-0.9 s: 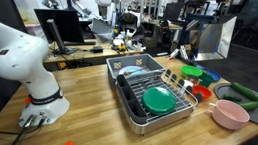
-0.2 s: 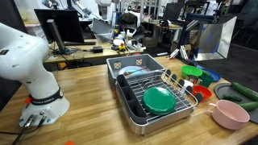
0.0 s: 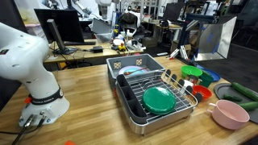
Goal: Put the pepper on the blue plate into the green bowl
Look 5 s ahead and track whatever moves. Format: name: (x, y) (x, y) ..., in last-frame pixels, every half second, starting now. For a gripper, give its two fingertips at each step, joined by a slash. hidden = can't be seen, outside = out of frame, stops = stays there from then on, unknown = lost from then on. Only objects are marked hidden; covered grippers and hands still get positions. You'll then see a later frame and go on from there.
gripper: outside (253, 45)/(239, 46) (248, 45)/(234, 47) (250, 45)/(236, 48) (241, 58)/(230, 63) (231, 60)/(222, 66) (231, 61)/(221, 66) (222, 65)/(213, 69) (213, 66)/(208, 71) (211, 69)/(207, 74) (210, 70)/(205, 75)

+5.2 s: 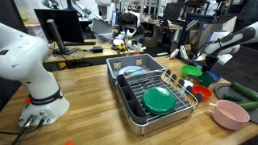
green pepper: (205, 72) (205, 72) (205, 72) (206, 70) (212, 64) (211, 58) (206, 60) (200, 64) (195, 68) (194, 70) (193, 72)
gripper: (209, 70)/(204, 75) (209, 72)/(204, 75) (208, 73)/(205, 75) (209, 71)/(207, 72) (215, 65)/(213, 66) (215, 56)/(214, 58) (213, 62)/(214, 65) (204, 66)/(205, 69) (200, 67)/(201, 70) (199, 66)/(200, 69) (199, 68)/(200, 72)

